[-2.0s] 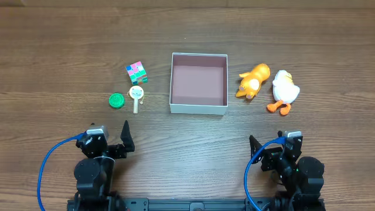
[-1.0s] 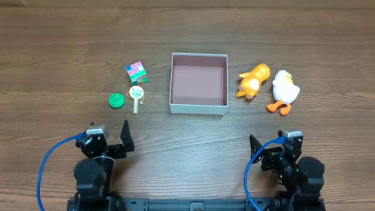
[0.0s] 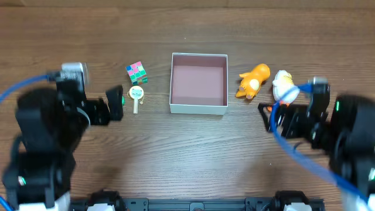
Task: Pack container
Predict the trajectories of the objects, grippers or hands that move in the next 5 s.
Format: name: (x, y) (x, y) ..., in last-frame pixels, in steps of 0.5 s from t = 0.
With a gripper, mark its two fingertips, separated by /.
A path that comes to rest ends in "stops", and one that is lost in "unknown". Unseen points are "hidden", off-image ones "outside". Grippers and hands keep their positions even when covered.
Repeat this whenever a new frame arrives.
orange toy animal: (253, 81) (253, 81) (253, 81) (244, 73) (224, 67) (212, 79) (213, 83) stops
white plush duck: (284, 91) (284, 91) (284, 91) (284, 91) (284, 91) (284, 91) (284, 91) (283, 91) (267, 86) (213, 60) (188, 82)
robot's left gripper: (82, 87)/(120, 87) (89, 78)/(124, 75) (96, 82)/(129, 79) (62, 88)/(108, 92) (36, 115)/(88, 115) stops
robot's right gripper: (261, 109)/(292, 108) (252, 69)/(278, 81) (245, 81)/(263, 90) (255, 84)/(260, 87) (209, 78)/(215, 77) (210, 89)/(224, 84) (242, 68)/(266, 67) (276, 83)/(300, 94) (279, 94)/(285, 97) (209, 63)/(216, 62) (186, 85)/(201, 83)

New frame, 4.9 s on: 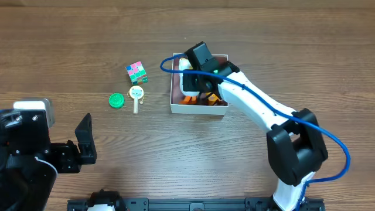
white plush duck: (189, 80) (187, 90) stops
multicoloured puzzle cube: (137, 73) (137, 73) (137, 73) (137, 73) (137, 73) (137, 73) (137, 73) (137, 73) (137, 74) (152, 75) (177, 76)
robot's left gripper: (36, 117)/(89, 117) (36, 117)/(89, 117) (36, 117)/(89, 117) (36, 117)/(89, 117) (36, 117)/(88, 116) (47, 97)/(99, 103) (100, 60)/(128, 58) (128, 71)/(150, 65) (129, 79)/(148, 72) (127, 77)/(141, 74) (185, 56)/(201, 59)
robot's right gripper: (187, 83)/(200, 82) (181, 67)/(205, 65) (158, 66)/(179, 62) (163, 89)/(184, 82) (263, 50)/(295, 61) (290, 59)/(317, 78) stops

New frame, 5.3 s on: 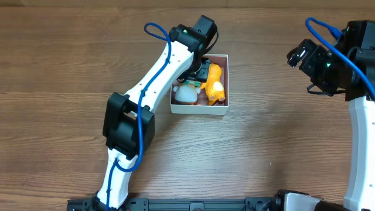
multicoloured puzzle cube: (192, 77) (185, 69) (185, 69) (185, 69) (185, 69) (185, 69) (185, 69) (185, 69) (185, 69) hidden hidden
green round toy: hidden hidden (117, 100) (117, 100) (117, 100) (118, 100) (120, 100) (120, 90) (122, 74) hidden (197, 77)
robot's left gripper: (186, 77)/(201, 79) (169, 75)/(197, 76) (107, 61)/(141, 58) (95, 102)/(123, 96) (102, 103)/(124, 98) (112, 100)/(131, 98) (112, 104)/(130, 102) (114, 106)/(127, 104) (160, 62)/(175, 65) (198, 79)/(210, 81) (164, 70)/(194, 78)

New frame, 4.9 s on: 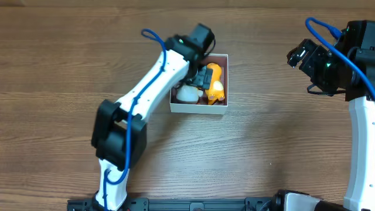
small wooden rattle drum: hidden (140, 100) (140, 100) (141, 96) (154, 63) hidden hidden hidden hidden (175, 91) (175, 91)
robot's left gripper: (175, 79)/(203, 84) (109, 81)/(143, 81) (128, 115)/(144, 115) (137, 110)/(138, 110) (148, 77)/(150, 77) (180, 85)/(189, 85) (189, 73)/(189, 73) (186, 92)/(186, 92) (179, 87)/(193, 89) (154, 81)/(158, 82) (23, 143)/(73, 138)

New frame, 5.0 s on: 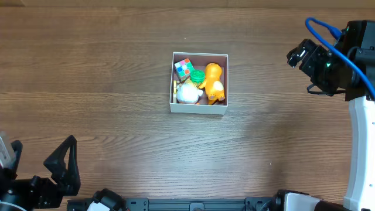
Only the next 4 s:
robot's left gripper: (23, 143)/(73, 138) (22, 143)/(73, 138) (22, 143)/(72, 138) (22, 143)/(72, 138) (13, 143)/(65, 134) (80, 109)/(120, 115) (105, 117)/(137, 124) stops
robot's right gripper: (289, 59)/(317, 78) (292, 80)/(325, 91) (270, 128)/(297, 134) stops

